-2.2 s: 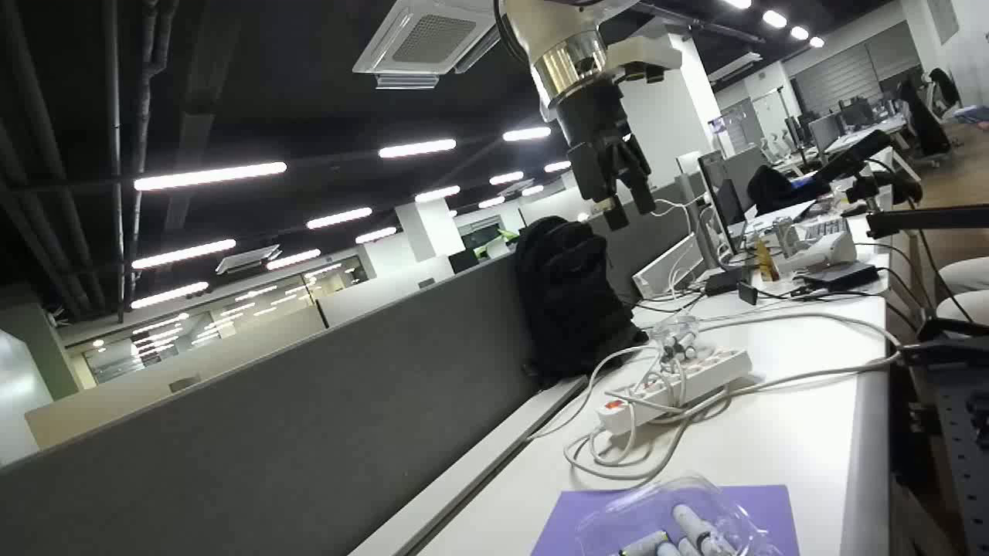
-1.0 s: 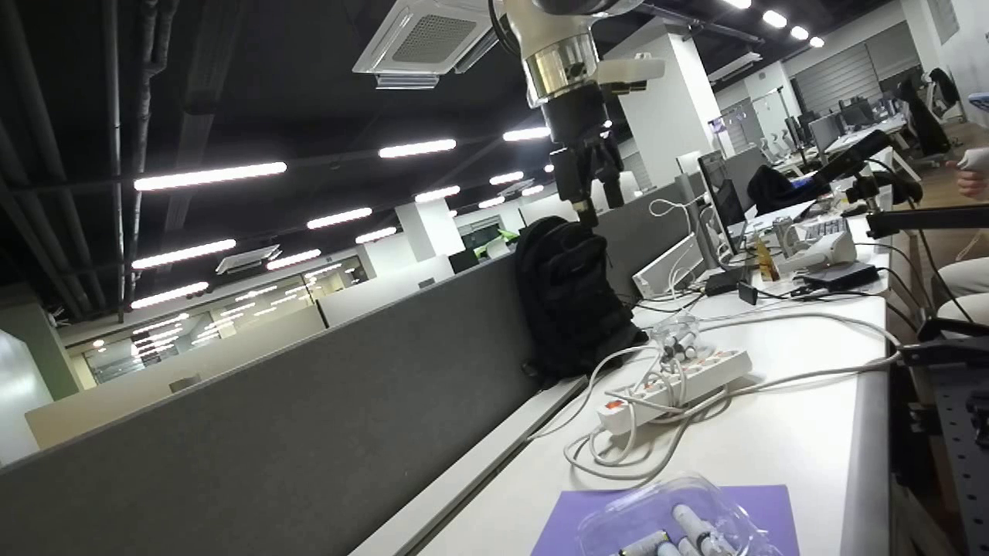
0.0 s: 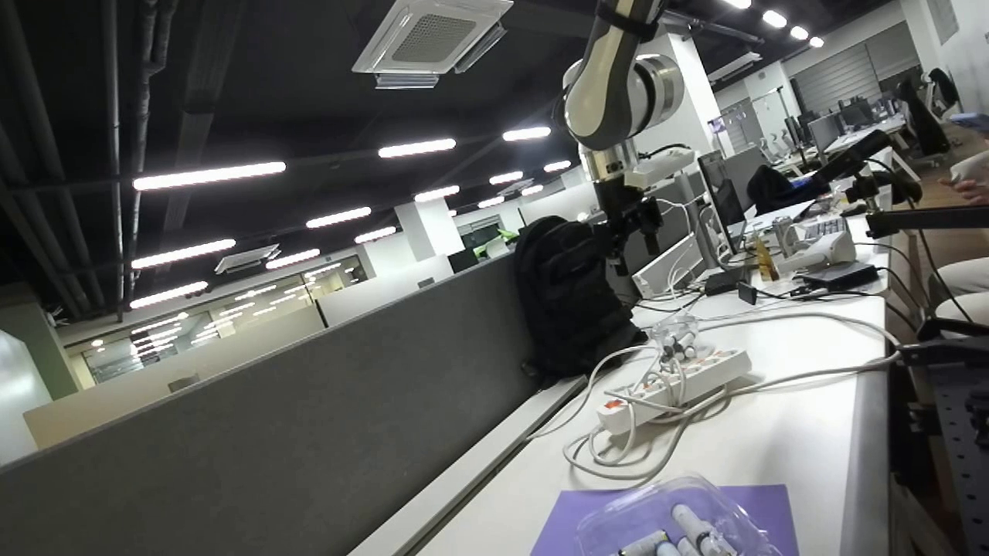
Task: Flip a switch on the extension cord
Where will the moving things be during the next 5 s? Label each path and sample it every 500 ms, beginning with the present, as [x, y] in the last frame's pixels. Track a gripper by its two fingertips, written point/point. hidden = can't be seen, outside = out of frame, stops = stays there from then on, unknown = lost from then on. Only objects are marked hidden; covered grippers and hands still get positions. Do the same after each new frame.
gripper: [652, 254]/[624, 274] [651, 253]/[623, 273] [669, 267]/[643, 287] [678, 302]/[661, 314] [688, 319]/[685, 322] [693, 337]/[692, 337] [698, 341]/[698, 341] [701, 349]/[701, 350] stops

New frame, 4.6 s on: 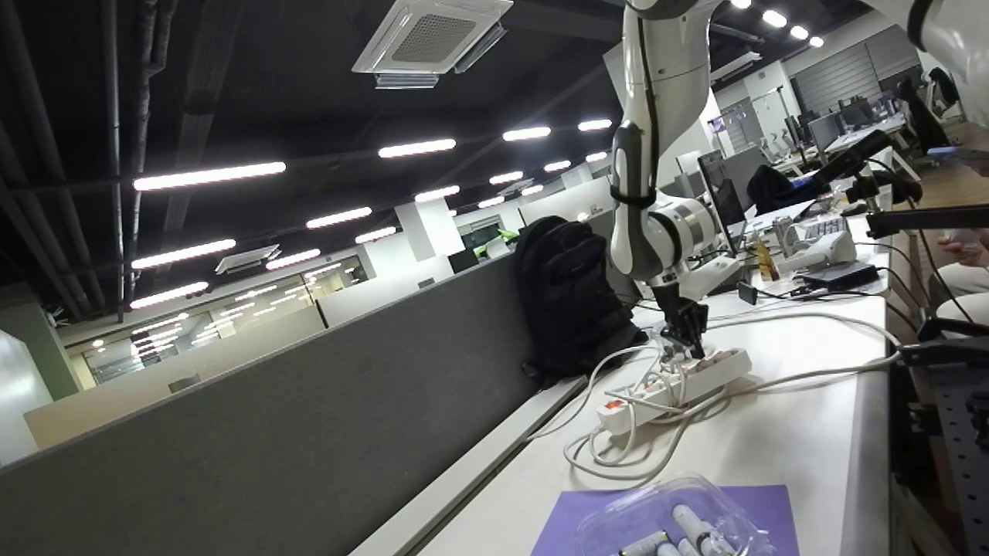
gripper: [699, 355]/[698, 355] [699, 356]/[698, 357] [700, 359]/[700, 359] [699, 358]/[698, 359] [697, 357]/[697, 358] [693, 363]/[692, 363] [697, 372]/[697, 372] [680, 369]/[680, 369] [680, 329]/[680, 329] [699, 341]/[699, 341] [704, 362]/[704, 362]

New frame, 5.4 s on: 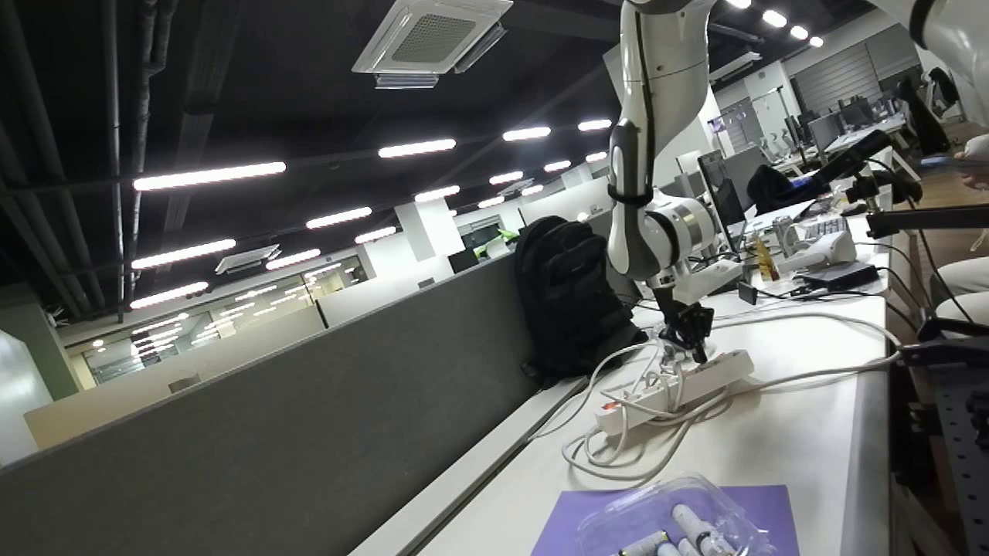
gripper: [701, 359]/[701, 359] [699, 358]/[699, 358] [702, 361]/[702, 361] [702, 360]/[701, 360] [703, 361]/[703, 361] [704, 361]/[703, 361] [706, 362]/[706, 363] [706, 363]/[706, 363] [705, 362]/[704, 363] [692, 354]/[692, 354] [676, 318]/[667, 323]

